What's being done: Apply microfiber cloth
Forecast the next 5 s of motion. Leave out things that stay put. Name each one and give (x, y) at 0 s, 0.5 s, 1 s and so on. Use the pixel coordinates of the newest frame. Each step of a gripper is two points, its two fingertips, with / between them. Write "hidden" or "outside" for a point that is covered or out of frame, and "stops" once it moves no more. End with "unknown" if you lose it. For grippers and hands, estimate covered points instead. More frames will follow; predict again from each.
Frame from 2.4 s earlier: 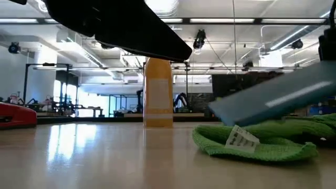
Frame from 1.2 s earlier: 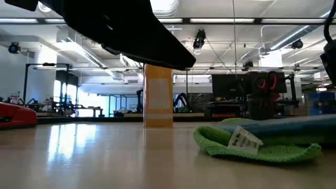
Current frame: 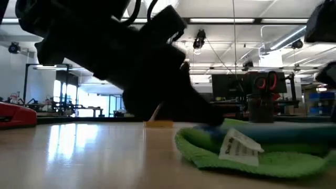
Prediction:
blue-backed tablet: (273, 133) (271, 133) (269, 132) (265, 130) (257, 122) (262, 119) (265, 111) (267, 92) (269, 77) (271, 72) (275, 66)
green microfiber cloth: (262, 150) (261, 149) (260, 148) (257, 148) (249, 151) (250, 152) (252, 149) (253, 146) stops
left gripper: (224, 120)/(216, 125) (213, 125)/(205, 131) (202, 131)/(193, 136) (193, 135)/(183, 141) (191, 135)/(180, 140) (197, 130)/(187, 137) (213, 116)/(206, 125) (224, 99)/(215, 107) (231, 83)/(220, 93) (234, 72)/(223, 83) (235, 66)/(223, 73)
right gripper: outside outside outside outside (313, 92)/(318, 100) outside outside (274, 72)/(281, 97) (274, 59)/(281, 84) (272, 42)/(280, 61) (268, 34)/(272, 34)

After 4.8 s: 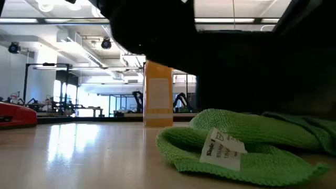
blue-backed tablet: (273, 74) (278, 56) (274, 48) (241, 44) (177, 45) (152, 82) (154, 83) (165, 70) (176, 58) (184, 46) (187, 35)
green microfiber cloth: (253, 146) (253, 146) (253, 146) (253, 146) (253, 146) (253, 146) (254, 149) (248, 121) (242, 93) (242, 77) (250, 80)
left gripper: (235, 68)/(223, 78) (234, 62)/(223, 65) (236, 51)/(225, 62) (205, 46)/(194, 54) (146, 44)/(136, 49) (121, 78)/(111, 81) (123, 81)/(113, 84) (136, 69)/(127, 73) (149, 57)/(140, 61) (157, 46)/(149, 51) (159, 36)/(150, 41)
right gripper: (270, 36)/(278, 46) (265, 30)/(262, 17) (259, 24)/(255, 10) outside outside (229, 72)/(242, 79) (238, 134)/(247, 144) (211, 89)/(220, 98) (184, 45)/(193, 53) (170, 20)/(179, 27) (174, 26)/(184, 31)

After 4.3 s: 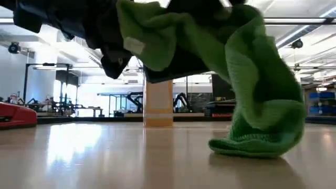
blue-backed tablet: (183, 50) (186, 40) (189, 29) (202, 4) (207, 0) hidden hidden hidden hidden hidden hidden
green microfiber cloth: (239, 76) (247, 79) (255, 81) (255, 88) (239, 81) (243, 52) (246, 24) (247, 0) (226, 42) (223, 53) (229, 39)
left gripper: (156, 50)/(148, 55) (158, 40)/(149, 45) (160, 29)/(151, 36) (172, 6)/(164, 13) (176, 2)/(168, 7) outside outside outside outside outside outside
right gripper: (168, 18)/(177, 25) (172, 24)/(182, 30) (176, 29)/(186, 34) outside outside outside outside outside outside outside outside

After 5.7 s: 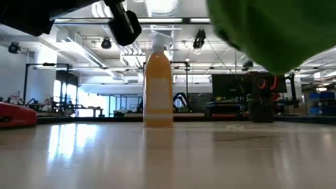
green microfiber cloth: (276, 13) (285, 0) (292, 16) (299, 32) (237, 48) (257, 53) (295, 25) (312, 11) hidden (286, 8) (284, 6)

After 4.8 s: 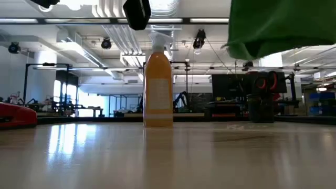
green microfiber cloth: (286, 8) (280, 4) (278, 0) (291, 0) (287, 5) (274, 21) (251, 62) (232, 59) (260, 54) (268, 50) (292, 44)

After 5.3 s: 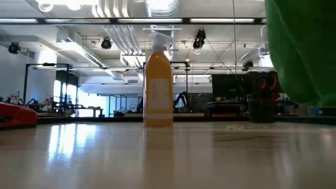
blue-backed tablet: hidden hidden hidden (217, 0) (228, 0) (237, 0) (233, 0) (231, 0) hidden (213, 0) hidden
green microfiber cloth: (310, 39) (300, 18) (295, 41) (291, 76) (286, 68) (260, 59) (247, 68) (257, 81) (303, 103) (331, 116) (324, 102)

